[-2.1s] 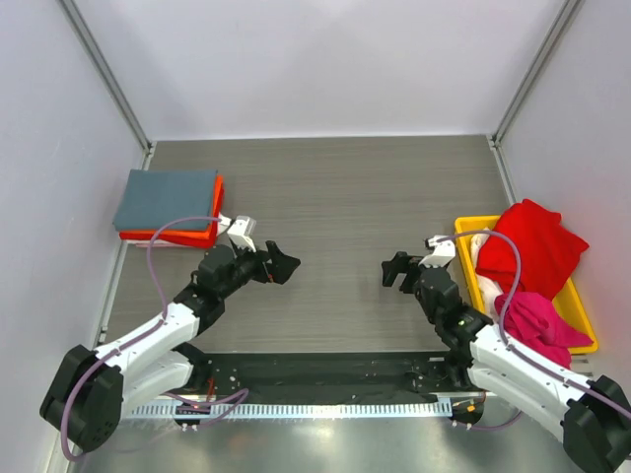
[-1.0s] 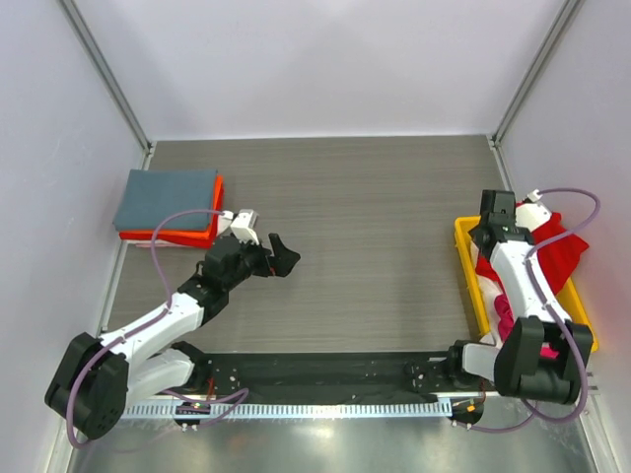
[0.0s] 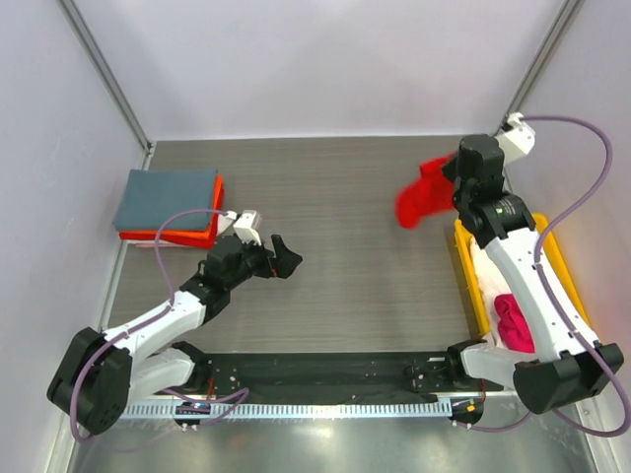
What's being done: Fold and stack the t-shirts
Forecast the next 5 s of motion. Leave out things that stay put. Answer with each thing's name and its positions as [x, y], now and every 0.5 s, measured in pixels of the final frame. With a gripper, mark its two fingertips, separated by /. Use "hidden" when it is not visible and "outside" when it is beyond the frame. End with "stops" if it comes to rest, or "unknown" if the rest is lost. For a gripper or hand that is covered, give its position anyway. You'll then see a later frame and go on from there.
red t-shirt: [434, 191] [379, 214] [377, 249] [377, 249] [377, 249] [374, 249] [374, 249] [374, 249] [368, 243] [360, 228] [355, 215]
robot's left gripper: [275, 253]/[300, 256] [268, 246]/[294, 248] [280, 255]/[301, 254] [313, 235]/[328, 229] [323, 238]/[335, 233] [316, 237]/[329, 233] [307, 234]/[323, 231] [321, 235]/[335, 232] [324, 227]/[324, 227] [336, 171]/[336, 171] [402, 143]/[402, 143]
robot's right gripper: [459, 156]/[459, 156] [398, 177]/[427, 189] [392, 231]/[413, 235] [398, 238]/[418, 242] [400, 239]/[420, 243] [401, 241]/[420, 245] [400, 242]/[420, 246] [401, 245]/[420, 249] [405, 246]/[425, 250] [421, 244]/[440, 251] [446, 242]/[463, 252]

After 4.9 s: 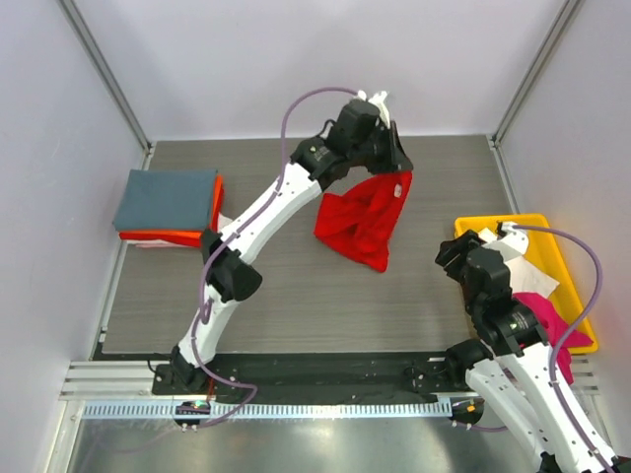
red t-shirt: [364, 219] [317, 197] [316, 253] [315, 254] [315, 254] [315, 254] [315, 254] [312, 253] [299, 233] [300, 237] [311, 229]
robot's left gripper: [410, 162]/[410, 162] [255, 135]/[255, 135] [254, 246]/[254, 246] [239, 247]/[239, 247] [230, 244]/[230, 244] [229, 245]/[229, 245] [230, 243]/[230, 243] [227, 237]/[227, 237] [185, 197]/[185, 197] [155, 188]/[155, 188] [200, 117]/[200, 117]
robot's right gripper: [442, 242]/[460, 253] [440, 245]/[456, 255] [407, 245]/[425, 252] [414, 232]/[425, 237] [415, 227]/[424, 233] [412, 222]/[426, 232] [410, 222]/[422, 230] [418, 223]/[418, 223] [452, 208]/[452, 208] [484, 189]/[484, 189] [478, 188]/[478, 188]

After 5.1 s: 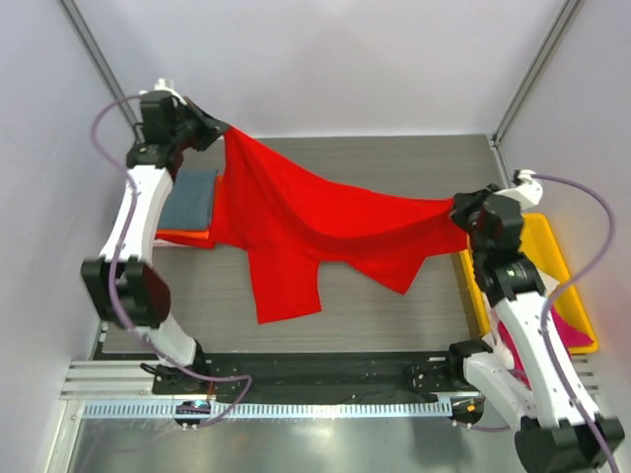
robot's left gripper: [226, 126]/[226, 126] [217, 163]/[241, 142] [194, 205]/[216, 182] [238, 273]/[259, 260] [256, 305]/[274, 298] [264, 304]/[276, 298] [271, 291]/[271, 291] [230, 245]/[230, 245] [232, 257]/[232, 257] [237, 268]/[237, 268] [237, 269]/[237, 269]
robot's right gripper: [459, 195]/[459, 196] [436, 197]/[458, 215] [441, 212]/[461, 229] [438, 235]/[455, 250] [435, 240]/[451, 254] [435, 245]/[451, 259] [433, 251]/[450, 266] [426, 262]/[444, 277] [422, 267]/[436, 278] [421, 287]/[434, 299] [420, 295]/[428, 304]

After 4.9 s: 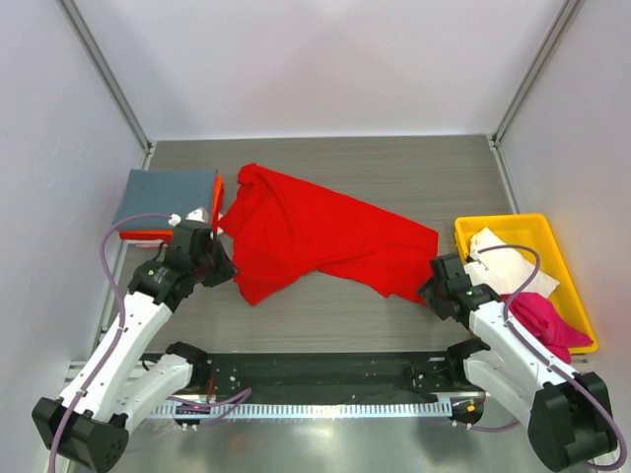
red t-shirt: [319, 236] [319, 236] [326, 225] [327, 201] [274, 192] [287, 259] [311, 197] [324, 151] [328, 174] [327, 196] [325, 211]
robot's left gripper: [237, 269]/[237, 269] [237, 269]/[237, 269] [241, 226]/[241, 226] [210, 118]/[210, 118] [129, 108]/[129, 108] [5, 76]/[5, 76] [232, 87]/[232, 87] outside [236, 171]/[236, 171] [231, 229]/[231, 229] [223, 265]/[223, 265]
robot's right gripper: [419, 293]/[430, 305] [423, 300]/[423, 300] [420, 239]/[420, 239] [425, 136]/[425, 136] [458, 133]/[458, 133] [534, 142]/[534, 142] [438, 130]/[438, 130] [472, 71]/[472, 71] [435, 197]/[435, 197] [438, 239]/[438, 239] [444, 269]/[444, 269]

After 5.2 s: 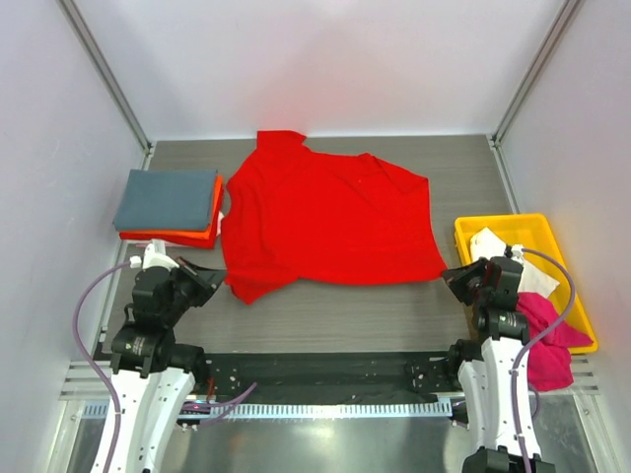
red t-shirt: [324, 217] [324, 212] [323, 203] stops
robot's left gripper: [225, 271]/[225, 271] [231, 234]/[231, 234] [230, 194]/[230, 194] [239, 173]/[239, 173] [241, 163]/[241, 163] [243, 166]/[243, 166] [243, 167]/[243, 167] [245, 169]/[245, 169] [247, 169]/[247, 169] [251, 160]/[256, 156] [242, 188]/[265, 171]
robot's right gripper: [443, 273]/[443, 273] [436, 266]/[436, 266] [438, 231]/[438, 231] [433, 223]/[433, 223] [428, 216]/[428, 216] [426, 215]/[426, 215] [425, 214]/[425, 214] [424, 212]/[426, 213] [419, 199]/[434, 214] [413, 223]/[428, 238] [426, 245]/[435, 259]

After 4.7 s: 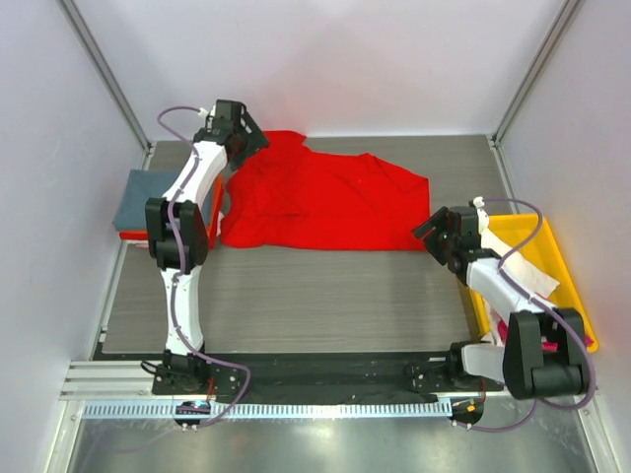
red t-shirt: [323, 199] [323, 199] [324, 199] [338, 204] [344, 208] [345, 209] [343, 212] [343, 213] [345, 210] [347, 208] [334, 219]
robot's left gripper: [246, 162]/[265, 146] [241, 201]/[262, 182] [231, 224]/[250, 203] [234, 255]/[249, 236] [244, 253]/[254, 240] [243, 255]/[250, 244] [233, 241]/[233, 241] [230, 253]/[230, 253] [229, 258]/[229, 258] [233, 206]/[233, 206] [218, 276]/[218, 276]
robot's right gripper: [414, 231]/[429, 246] [426, 250]/[433, 264] [429, 245]/[431, 250] [444, 247]/[444, 247] [453, 264]/[453, 264] [451, 267]/[451, 267] [450, 269]/[450, 269] [446, 278]/[446, 278] stops

